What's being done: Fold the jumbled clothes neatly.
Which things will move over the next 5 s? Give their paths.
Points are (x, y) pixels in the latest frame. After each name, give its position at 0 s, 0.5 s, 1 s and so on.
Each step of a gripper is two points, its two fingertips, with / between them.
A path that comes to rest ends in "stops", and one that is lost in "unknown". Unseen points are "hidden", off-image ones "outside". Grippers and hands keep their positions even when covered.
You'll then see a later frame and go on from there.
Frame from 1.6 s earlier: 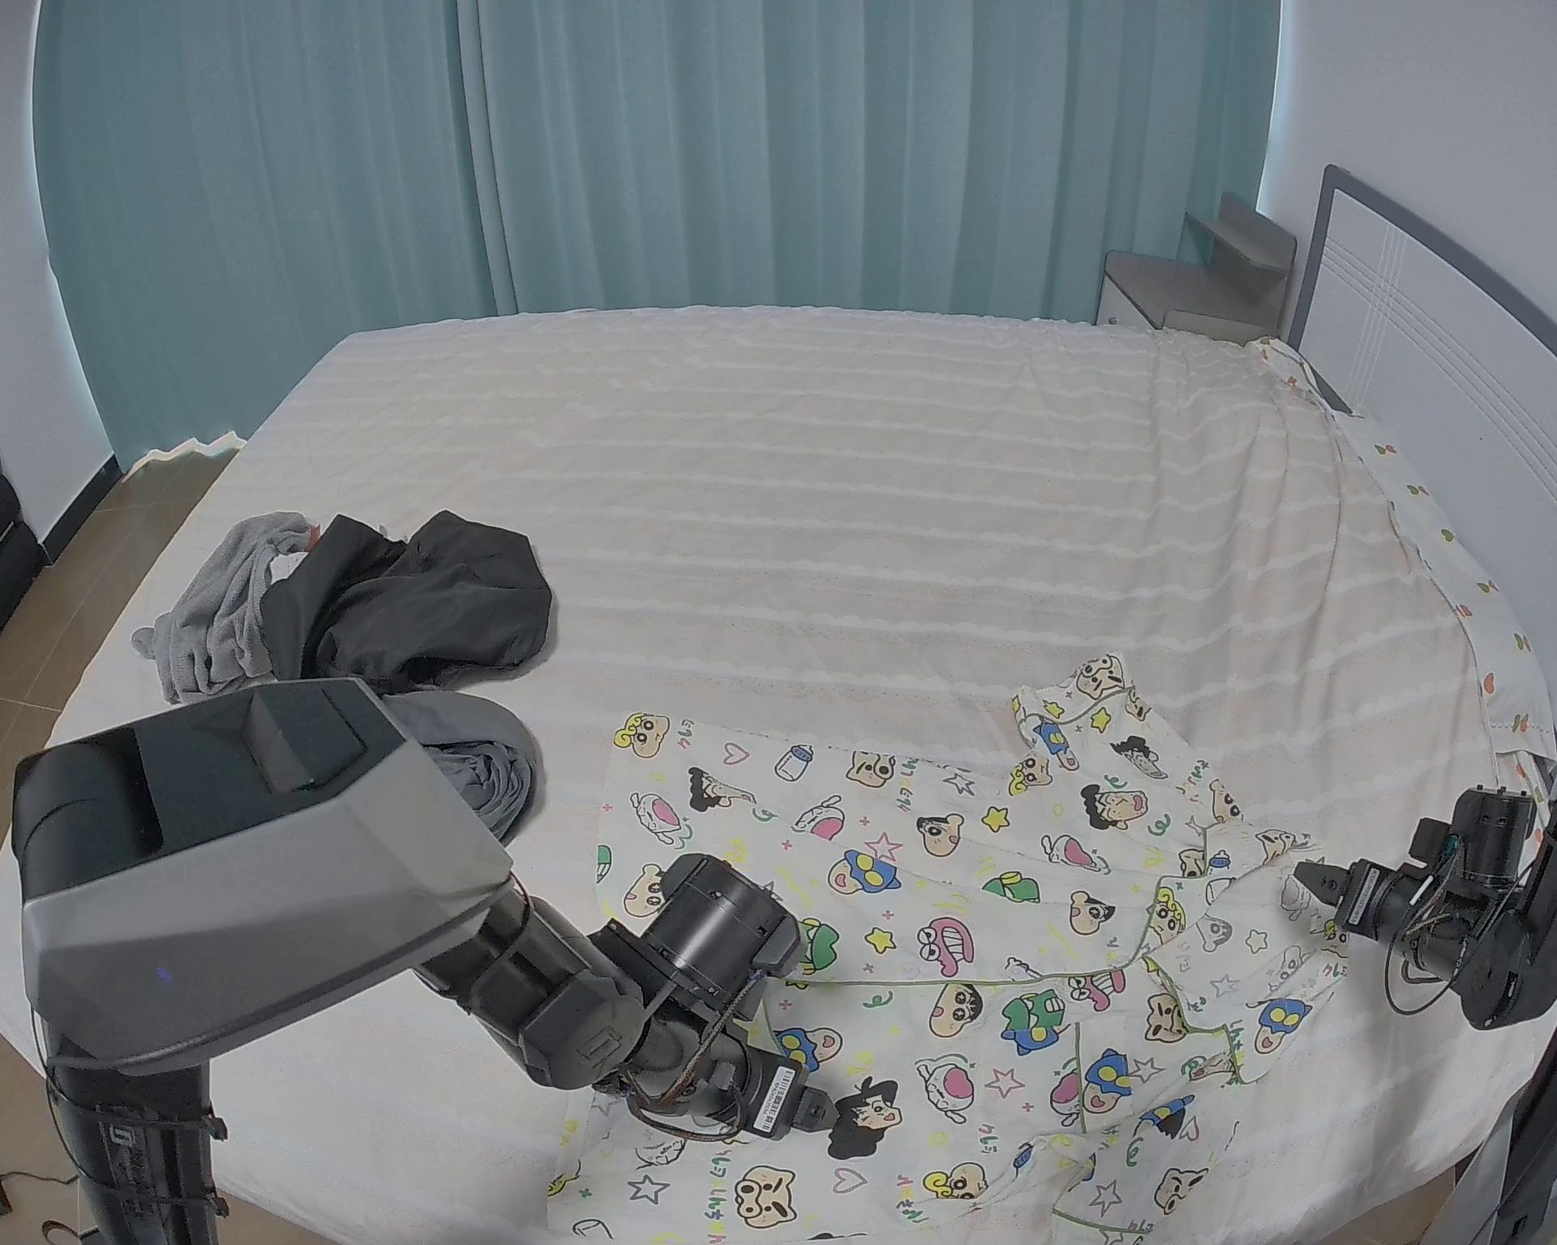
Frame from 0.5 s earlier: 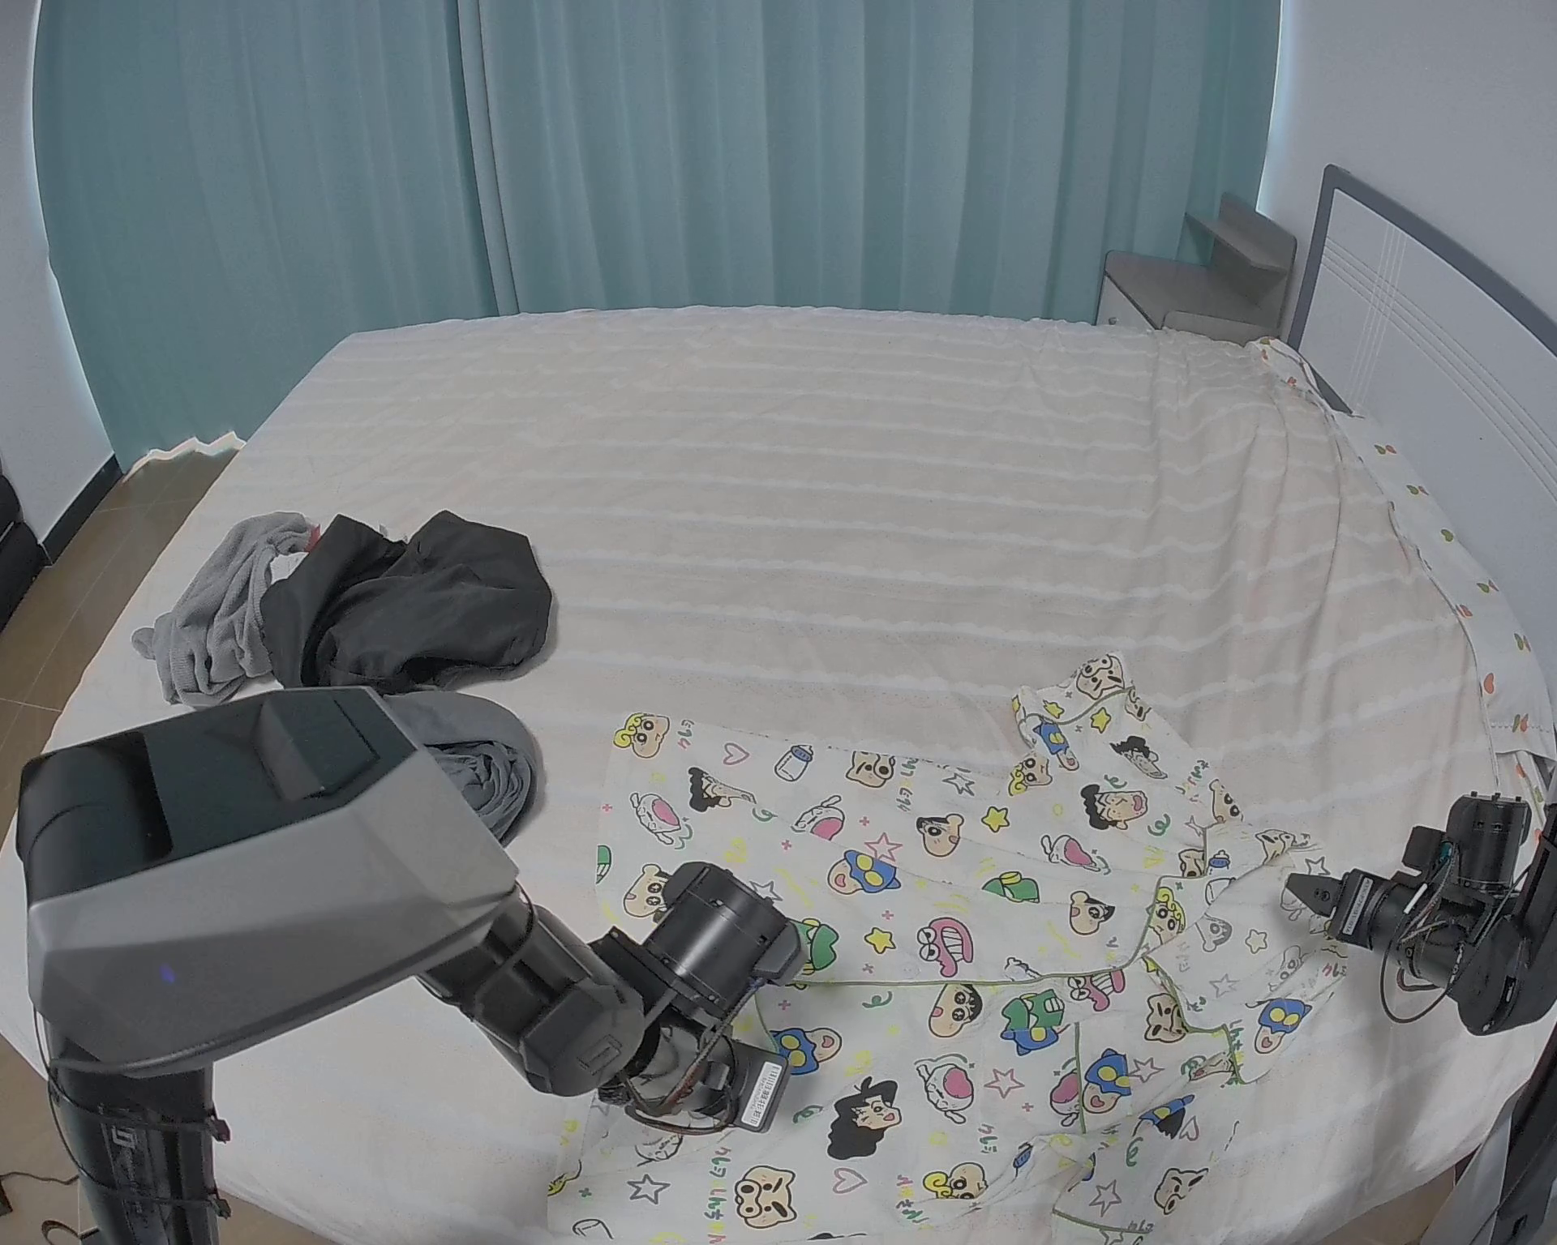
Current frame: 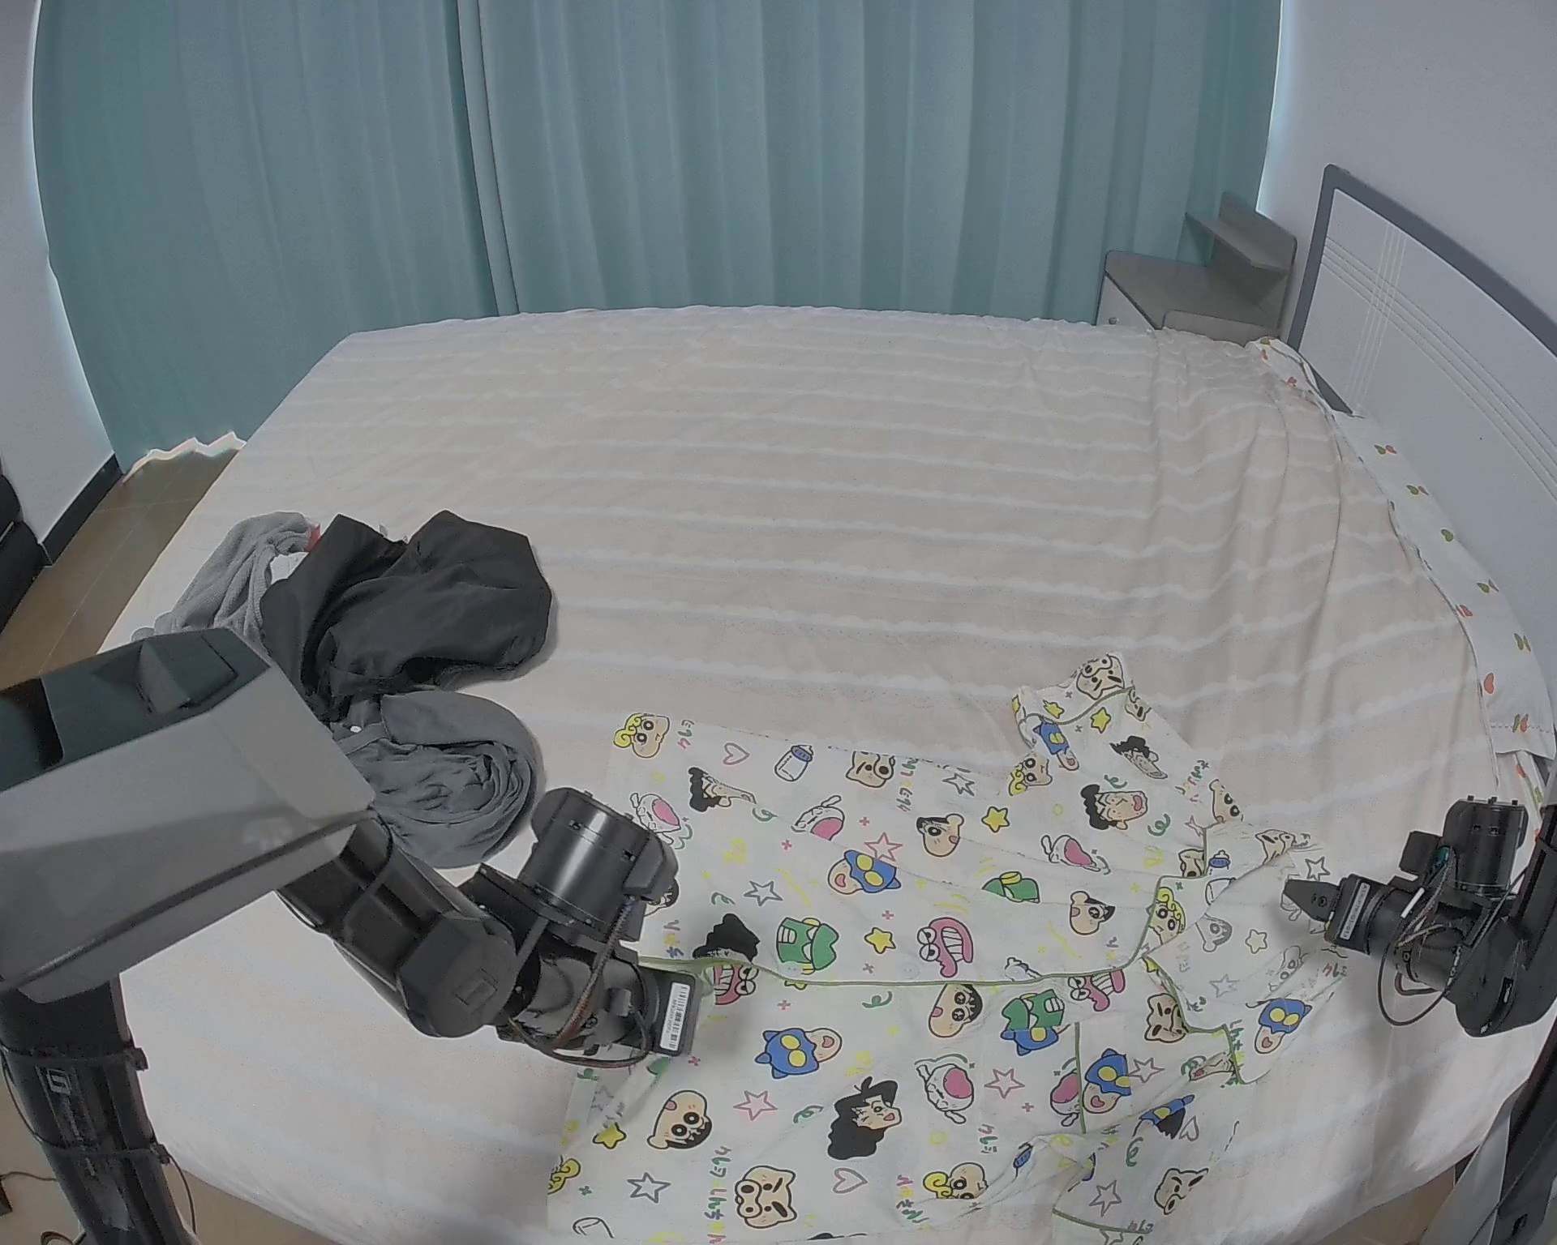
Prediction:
white cartoon-print pajama shirt: (949, 973) (947, 972) (944, 970) (944, 970) (944, 970) (944, 970) (943, 943) (938, 868) (935, 832) stops
robot's left gripper: (663, 1007)/(669, 1007) (610, 977)/(616, 977) (591, 983)/(596, 984) (520, 966)/(634, 975) (478, 947)/(592, 959) (477, 972)/(584, 942) (541, 1105)/(639, 1049) (542, 1129)/(645, 1077) (554, 1069)/(649, 1009) (562, 1039)/(651, 977) (603, 1004)/(607, 1001)
robot's right gripper: (1293, 875)/(1363, 897) (1292, 877)/(1362, 899) (1289, 878)/(1360, 900) (1289, 879)/(1360, 900) (1290, 877)/(1361, 898) (1296, 865)/(1366, 887) (1277, 927)/(1351, 946) (1245, 975)/(1319, 992) (1213, 1003)/(1287, 1016) (1200, 1013)/(1275, 1024) (1147, 1010)/(1223, 1021)

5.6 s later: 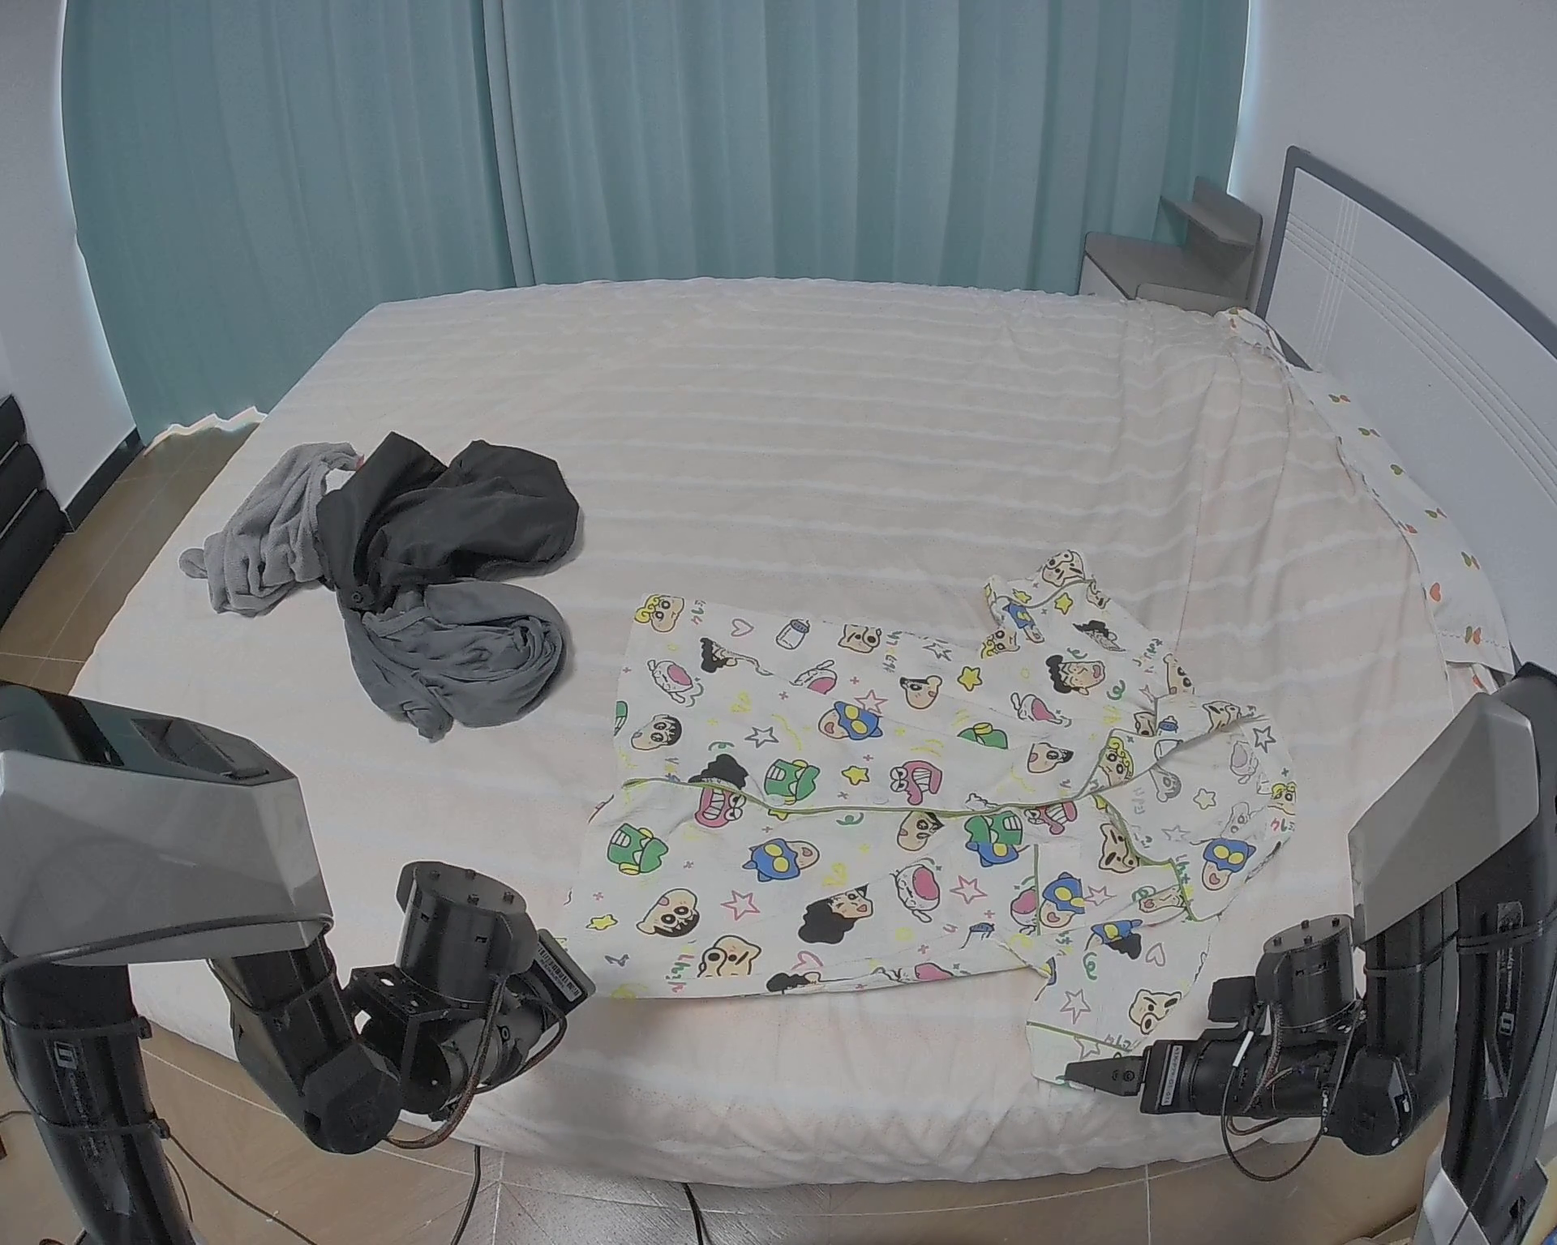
white cartoon-print pajama shirt: (929, 815) (929, 815) (927, 817) (922, 822) (915, 831) (909, 838) stops
robot's left gripper: (557, 973)/(561, 970) (559, 976)/(563, 973) (557, 985)/(561, 982) (544, 999)/(549, 997) (531, 1023)/(536, 1021) (531, 1040)/(536, 1038) (529, 1055)/(534, 1054) stops
robot's right gripper: (1072, 1061)/(1152, 1062) (1083, 1072)/(1118, 1072) (1114, 1064)/(1118, 1065) (1154, 1074)/(1157, 1074) (1165, 1115)/(1168, 1115) (1149, 1129)/(1177, 1126) (1136, 1066)/(1223, 1068) (1121, 1033)/(1204, 1032) (1109, 1043)/(1187, 1041) (1100, 1046)/(1170, 1047) (1140, 1055)/(1143, 1055)

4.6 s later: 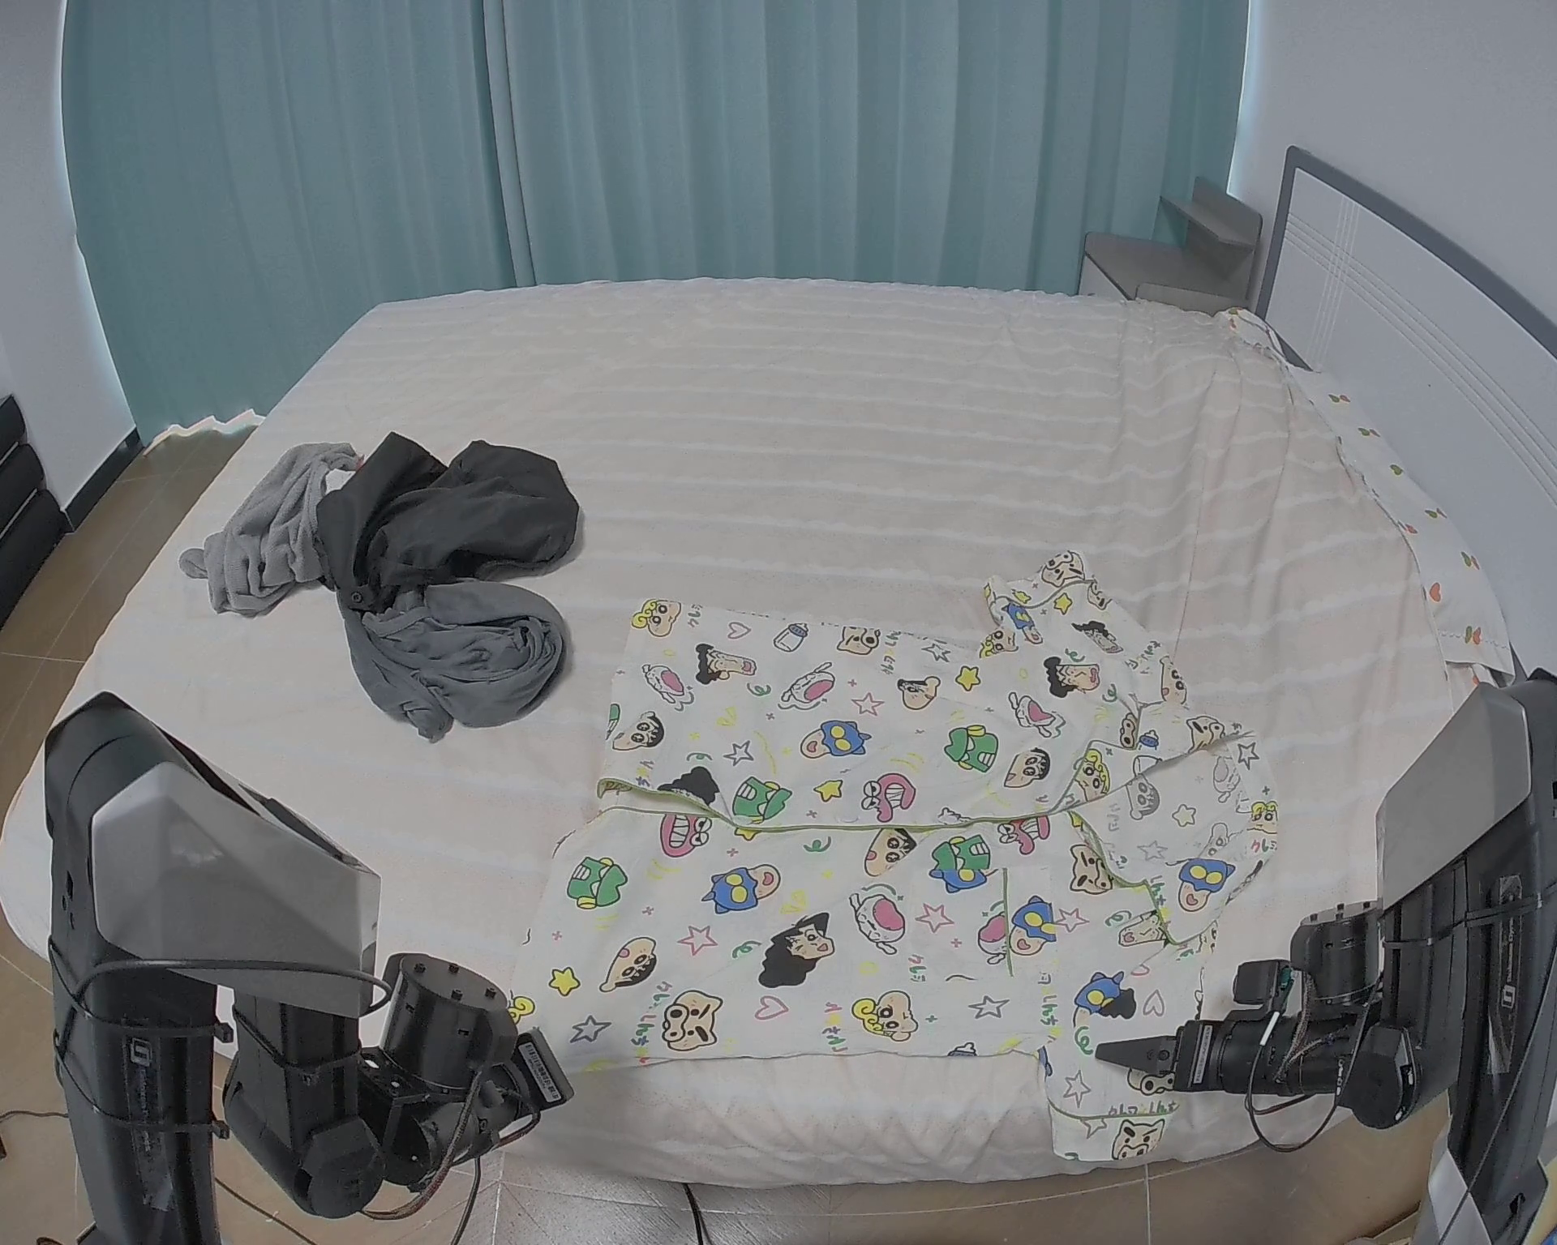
white cartoon-print pajama shirt: (905, 841) (905, 841) (904, 843) (900, 854) (898, 871) (898, 884) (898, 888) (902, 871) (907, 846) (910, 827) (907, 817)
robot's left gripper: (531, 1058)/(536, 1056) (531, 1059)/(536, 1057) (529, 1057)/(534, 1055) (523, 1085)/(528, 1084) (524, 1106)/(529, 1104) (523, 1126)/(528, 1124) (529, 1114)/(534, 1113) (527, 1039)/(532, 1037) (545, 945)/(550, 943) (554, 886)/(559, 883) (570, 825)/(575, 822)
robot's right gripper: (1101, 1044)/(1167, 1045) (1142, 1054)/(1145, 1054) (1155, 1064)/(1158, 1065) (1168, 1081)/(1171, 1081) (1180, 1118)/(1183, 1118) (1190, 1141)/(1193, 1141) (1200, 1132)/(1203, 1131) (1220, 1070)/(1222, 1070) (1222, 973)/(1224, 974) (1223, 900)/(1225, 901) (1210, 865)/(1212, 867)

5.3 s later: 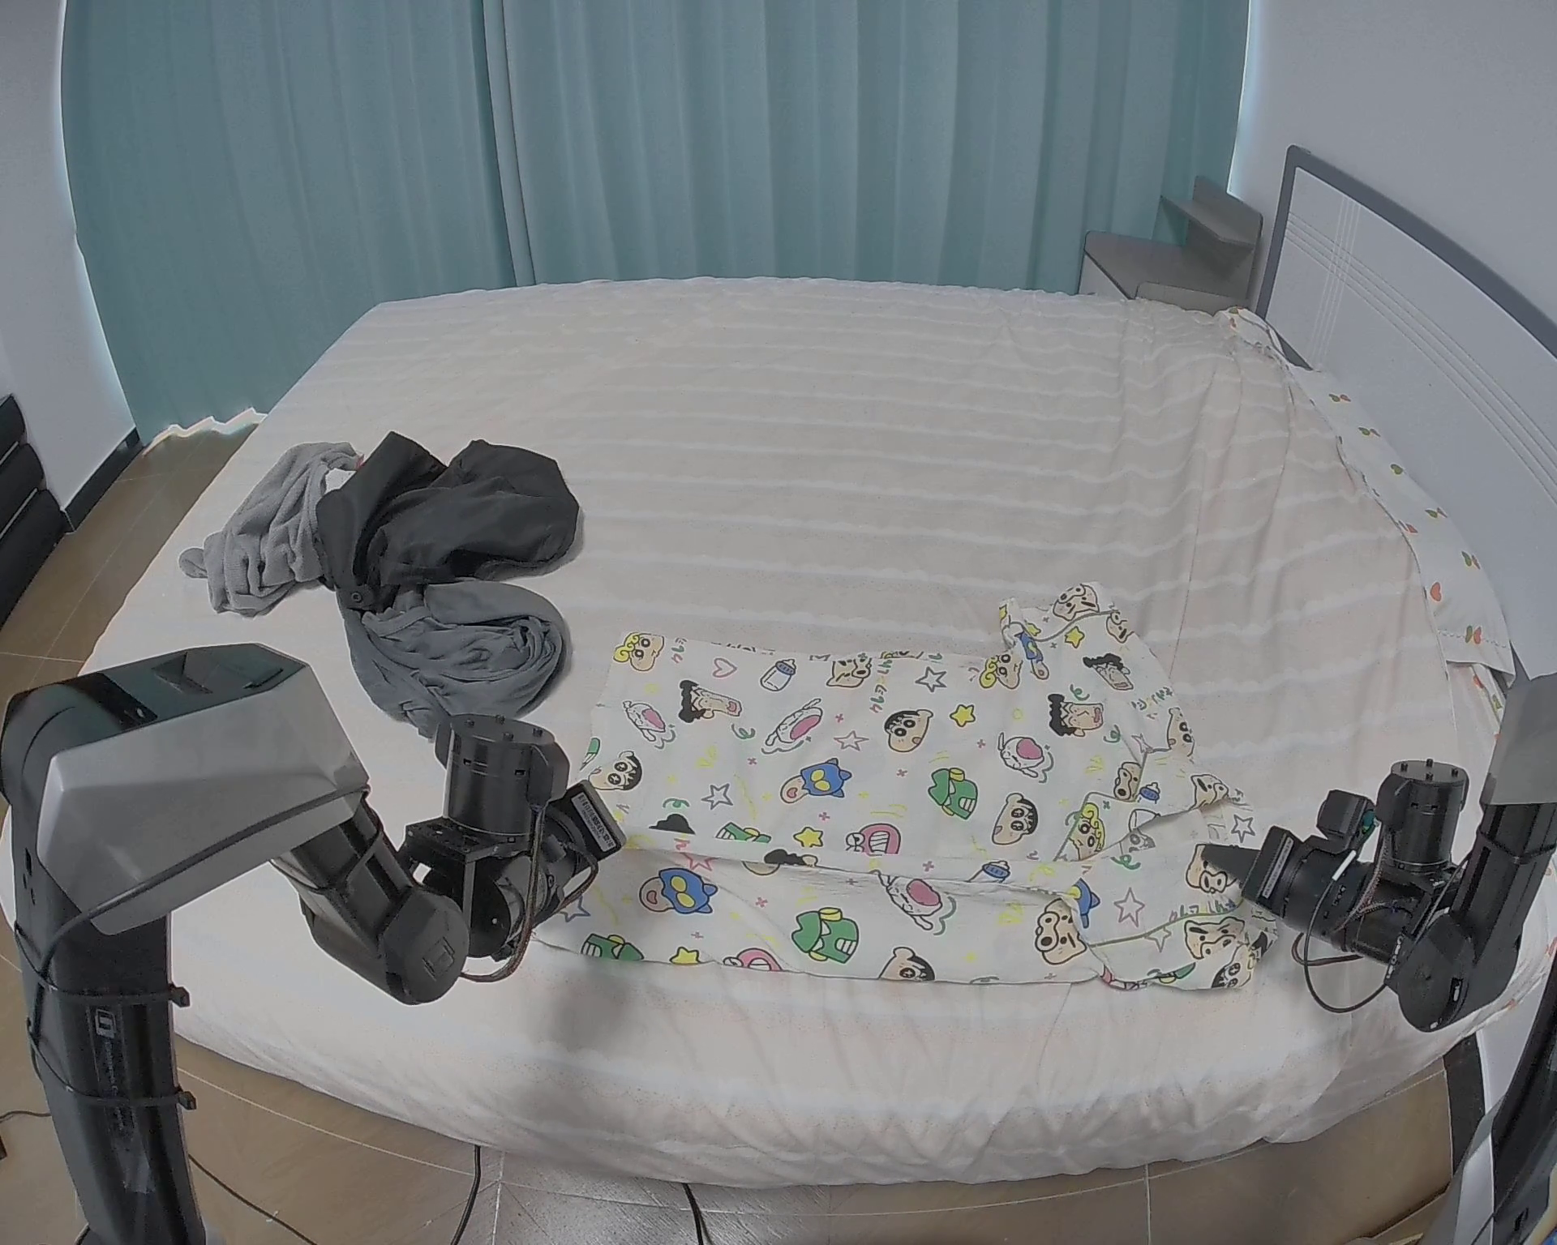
robot's left gripper: (572, 813)/(577, 810) (581, 810)/(596, 801) (520, 811)/(601, 743) (473, 795)/(537, 711) (477, 992)/(516, 893) (484, 1006)/(506, 916) (492, 1034)/(517, 947) stops
robot's right gripper: (1208, 841)/(1210, 842) (1189, 845)/(1198, 851) (1174, 806)/(1227, 846) (1244, 776)/(1286, 838) (1193, 863)/(1236, 943) (1144, 910)/(1193, 987) (1109, 894)/(1157, 971) (1132, 928)/(1136, 935) (1142, 888)/(1144, 892) (1133, 852)/(1135, 855) (1144, 819)/(1147, 822)

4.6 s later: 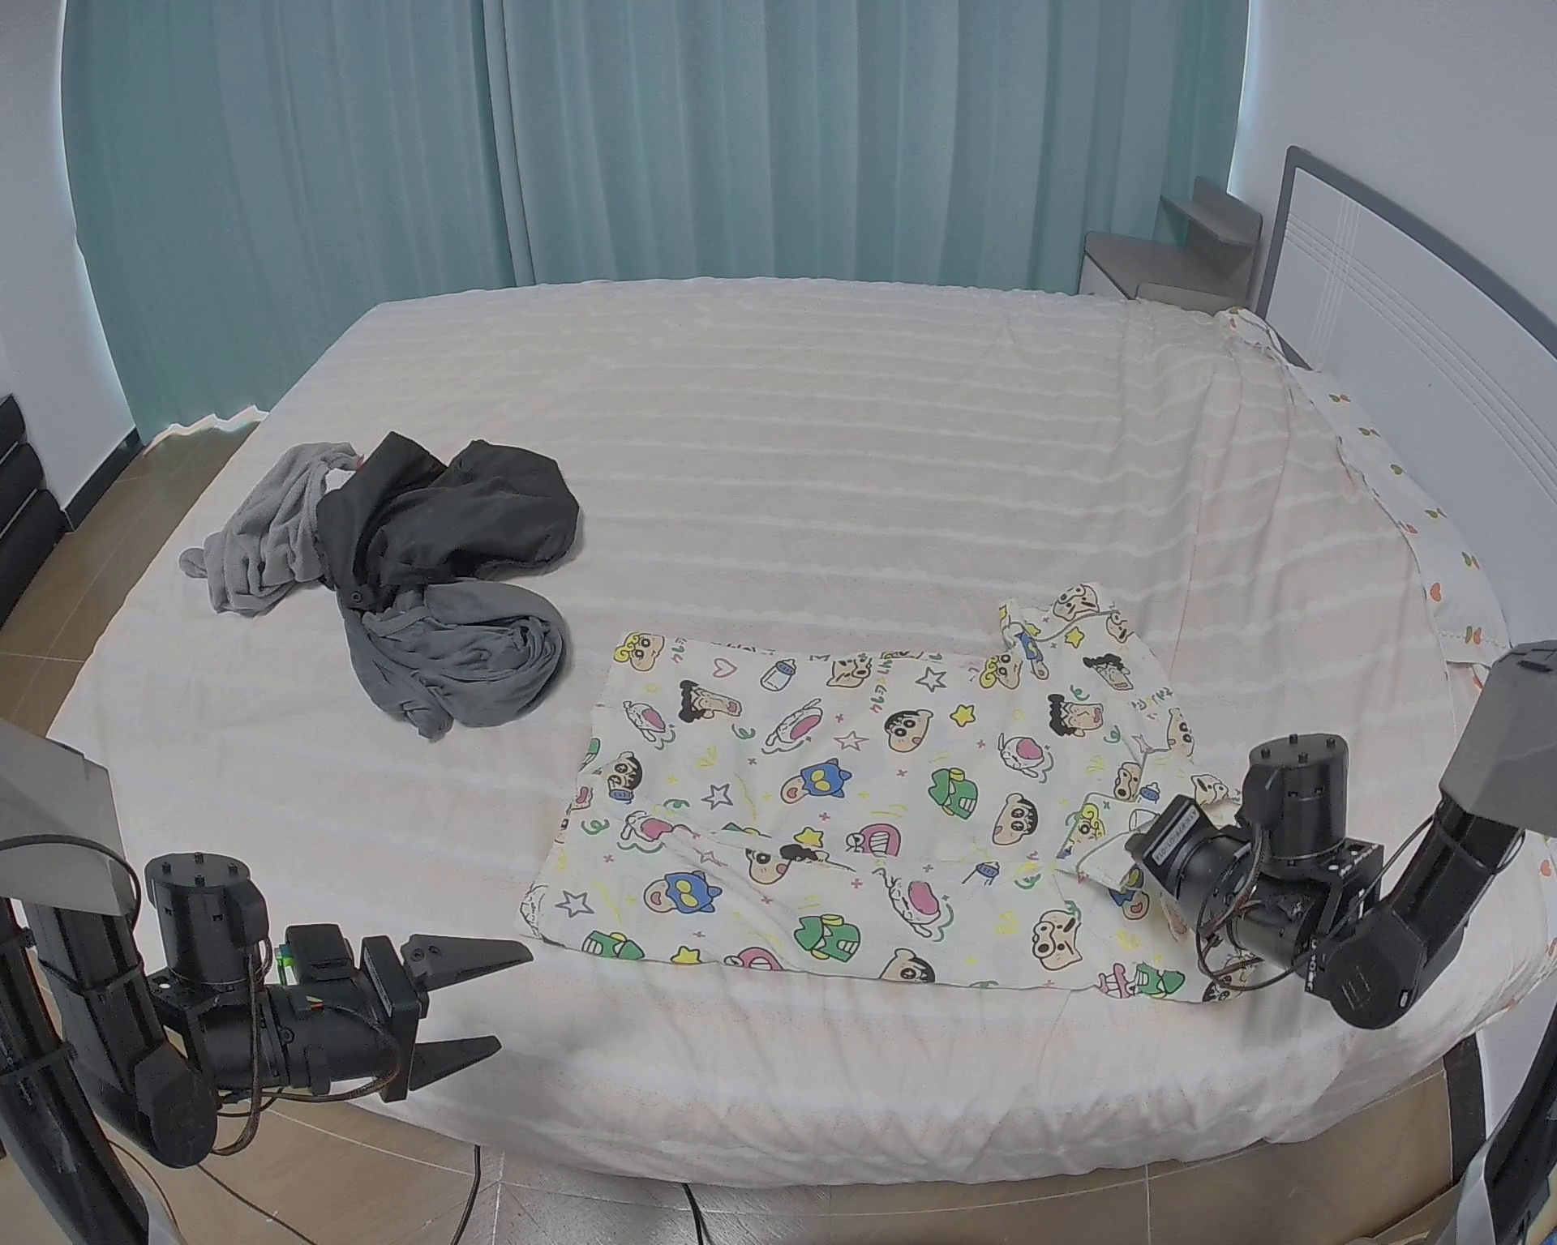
robot's right gripper: (1131, 833)/(1134, 836) (1145, 845)/(1148, 848) (1118, 927)/(1122, 929) (1082, 940)/(1146, 978) (1135, 923)/(1211, 982) (1161, 883)/(1231, 930) (1163, 913)/(1185, 926) (1184, 913)/(1187, 915) (1187, 939)/(1190, 941) (1154, 934)/(1225, 988) (1135, 887)/(1210, 939)

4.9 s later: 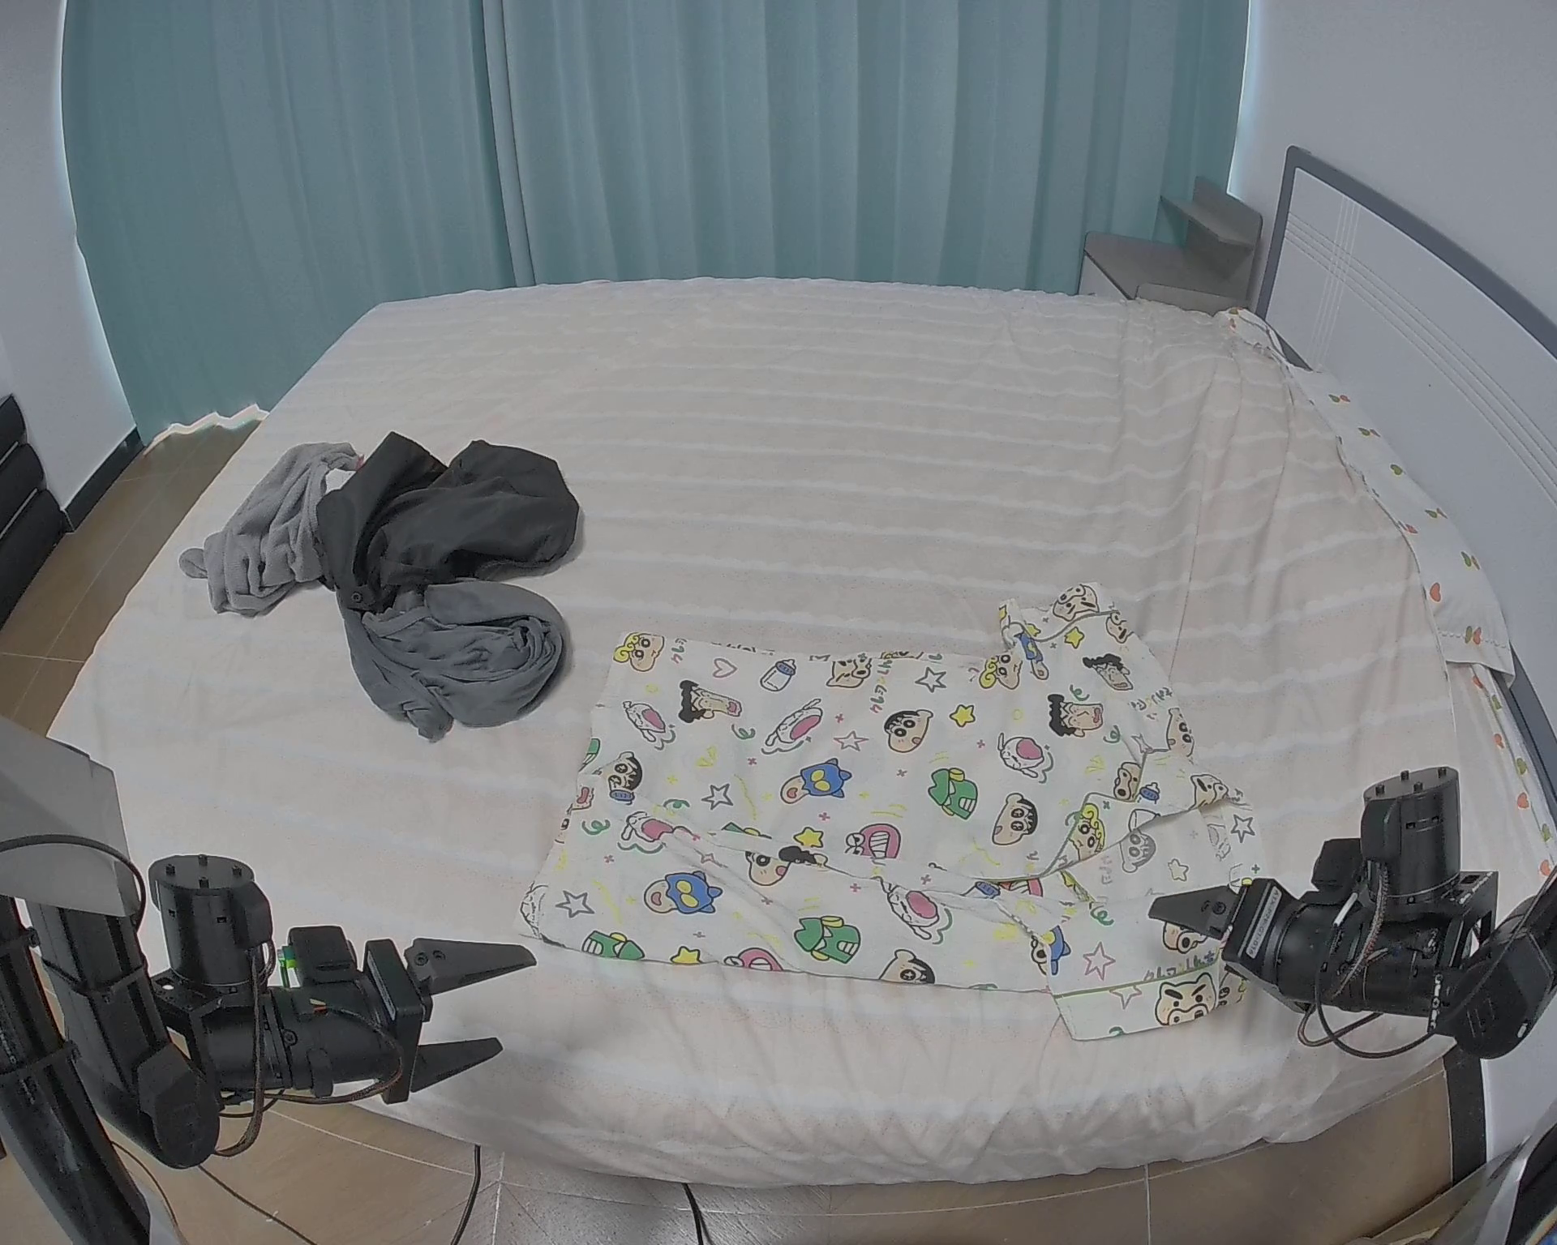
robot's right gripper: (1156, 898)/(1229, 951) (1030, 926)/(1116, 967) (967, 914)/(1055, 954) (964, 859)/(1048, 905) (995, 803)/(1074, 855) (939, 867)/(1029, 912) (922, 877)/(1012, 929) (925, 865)/(1016, 917) (930, 825)/(1019, 881) (948, 788)/(1033, 849) (1080, 810)/(1151, 880)

